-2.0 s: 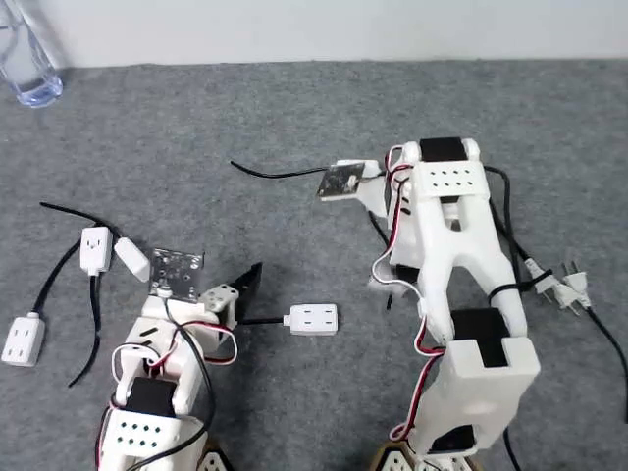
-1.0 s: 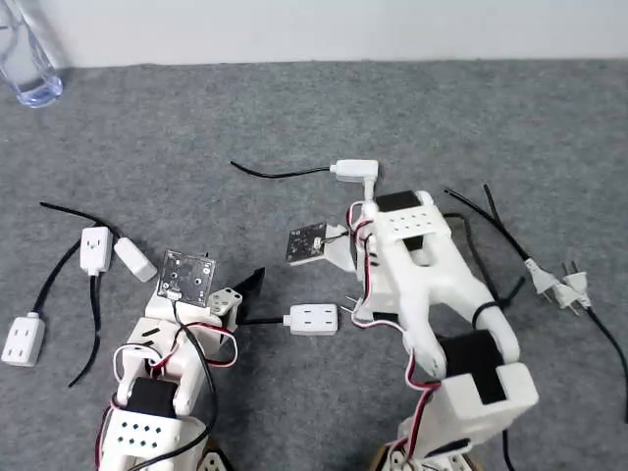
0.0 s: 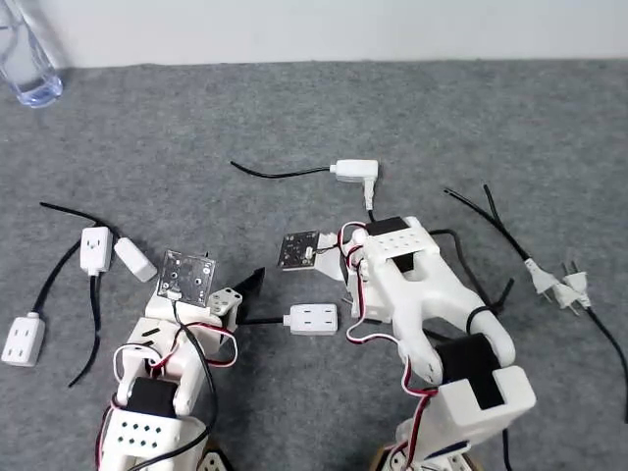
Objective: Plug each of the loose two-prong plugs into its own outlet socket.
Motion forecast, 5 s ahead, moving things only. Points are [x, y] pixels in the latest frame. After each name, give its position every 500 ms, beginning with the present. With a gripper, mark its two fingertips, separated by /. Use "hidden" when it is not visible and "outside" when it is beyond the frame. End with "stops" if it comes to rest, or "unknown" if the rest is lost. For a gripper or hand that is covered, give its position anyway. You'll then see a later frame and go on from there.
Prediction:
white two-prong plug with black cord: [366, 309] [356, 313] [346, 317] hidden hidden hidden [411, 291] [410, 290] [409, 289] [408, 289] [391, 298]
left gripper: [264, 268]/[207, 254] [284, 279]/[229, 260] [303, 290]/[251, 265] [307, 292]/[255, 266] stops
right gripper: [376, 304]/[371, 320] [366, 308]/[361, 324] [355, 312]/[350, 328] [394, 301]/[391, 317] [446, 287]/[444, 302] [443, 284]/[441, 300] [427, 285]/[425, 301] [423, 284]/[421, 300] [422, 283]/[420, 298] [420, 283]/[418, 298] [404, 292]/[402, 307]

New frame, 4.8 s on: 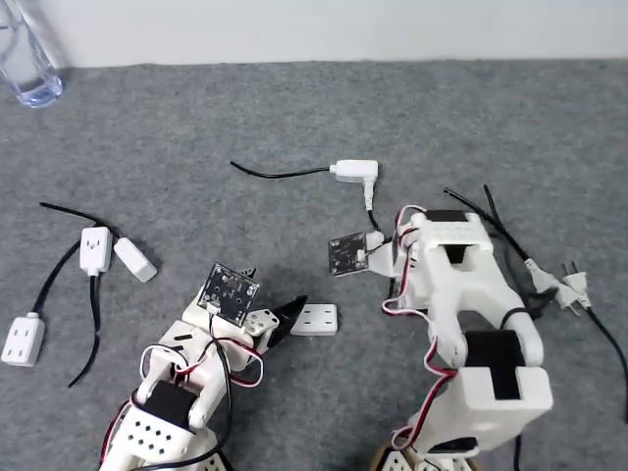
white two-prong plug with black cord: [406, 290] [369, 309] [331, 327] [334, 320] [343, 307] [350, 293] [348, 276] [334, 261] [330, 269] [331, 269] [334, 265]
left gripper: [307, 295]/[255, 268] [308, 297]/[256, 269] [308, 299]/[257, 271] [313, 303]/[262, 274] [305, 288]/[254, 265] [288, 259]/[236, 248] [293, 244]/[246, 249] [320, 246]/[283, 269] [310, 242]/[272, 260] stops
right gripper: [418, 285]/[416, 300] [382, 302]/[381, 318] [346, 319]/[346, 335] [348, 313]/[347, 329] [357, 300]/[355, 316] [364, 287]/[361, 303] [362, 271]/[357, 287] [348, 256]/[343, 272] [345, 265]/[340, 281] [347, 265]/[342, 281] [352, 261]/[348, 277]

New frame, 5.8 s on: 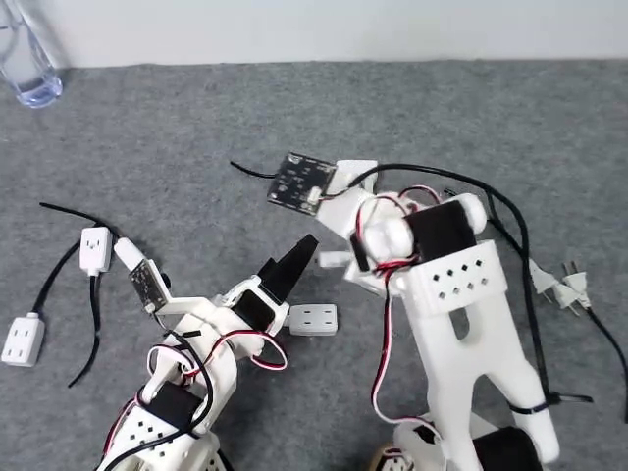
white two-prong plug with black cord: [339, 259] [426, 288] [417, 313] [392, 289] [399, 298] [401, 300] [401, 300] [400, 303] [400, 305] [401, 302] [403, 299]
left gripper: [314, 236]/[272, 258] [314, 238]/[272, 260] [317, 242]/[273, 261] [325, 248]/[279, 265] stops
right gripper: [359, 254]/[356, 270] [446, 283]/[444, 298] [436, 306]/[434, 322] [417, 285]/[415, 300] [420, 293]/[418, 309] [417, 294]/[415, 311] [412, 292]/[411, 312] [410, 292]/[409, 314] [408, 291]/[408, 316] stops

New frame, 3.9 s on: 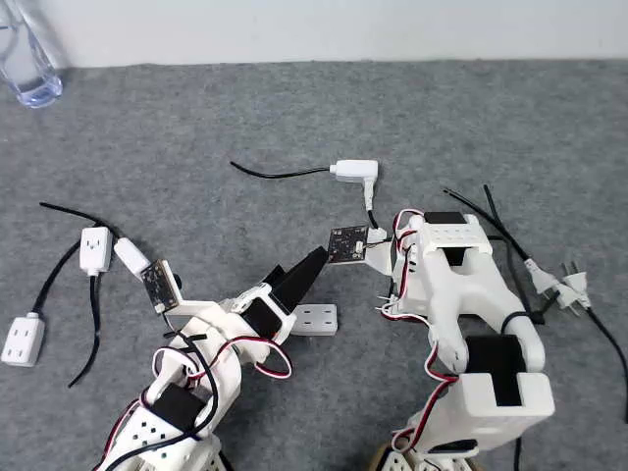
white two-prong plug with black cord: [399, 305] [401, 303] [402, 300] [404, 298] [407, 299] [410, 299] [409, 292] [405, 280] [397, 272] [371, 272] [357, 280]
left gripper: [325, 248]/[279, 265] [325, 248]/[279, 265] [325, 248]/[279, 265] [325, 248]/[279, 265] [325, 248]/[279, 265] [325, 248]/[279, 265] [325, 247]/[279, 262] [326, 247]/[279, 260] [327, 252]/[279, 266] [335, 259]/[286, 270] [339, 262]/[289, 272]
right gripper: [408, 291]/[408, 316] [407, 290]/[407, 314] [406, 288]/[406, 312] [406, 288]/[405, 310] [409, 290]/[408, 308] [413, 291]/[412, 308] [413, 285]/[412, 301] [410, 273]/[408, 289] [403, 265]/[399, 280] [377, 265]/[373, 281] [363, 274]/[359, 289]

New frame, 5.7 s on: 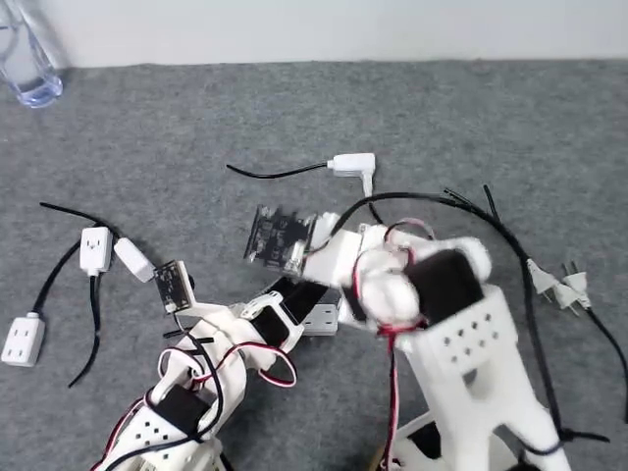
white two-prong plug with black cord: hidden hidden hidden [363, 246] [328, 258] [313, 280] [316, 297] [316, 314] [314, 302] [364, 296] [416, 314]
white outlet socket with black cord: [312, 320] [312, 320] [312, 320] [312, 320] [312, 320] [312, 320] [312, 320] [312, 320] [308, 306] stops
left gripper: [339, 262]/[289, 272] [323, 253]/[275, 267] [307, 243]/[261, 261] [270, 233]/[224, 256] [242, 243]/[194, 270] [242, 245]/[194, 273] [266, 273]/[212, 287] stops
right gripper: [365, 304]/[360, 321] [371, 282]/[367, 299] [377, 260]/[374, 278] [362, 243]/[361, 262] [327, 254]/[327, 275] [311, 275]/[314, 295] [316, 291]/[320, 313] [318, 307]/[324, 327] [316, 294]/[320, 314] [365, 285]/[372, 304] [417, 299]/[426, 318]

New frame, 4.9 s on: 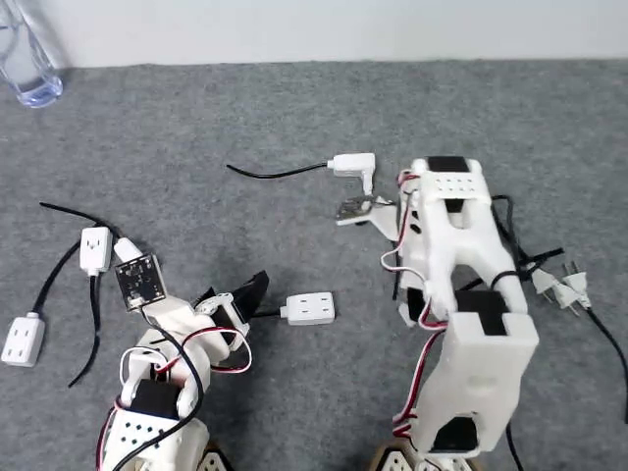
white two-prong plug with black cord: [414, 312] [426, 323] [426, 323] [426, 323] [426, 323] [426, 323] [426, 323] [426, 323] [422, 314] [417, 304] [414, 297]
right gripper: [413, 298]/[422, 316] [431, 304]/[444, 328] [443, 287]/[453, 315] [441, 302]/[445, 333] [434, 335]/[439, 364] [431, 315]/[441, 342] [428, 309]/[439, 333] [427, 312]/[435, 331] [424, 305]/[429, 323] [420, 295]/[423, 312] [417, 289]/[419, 306]

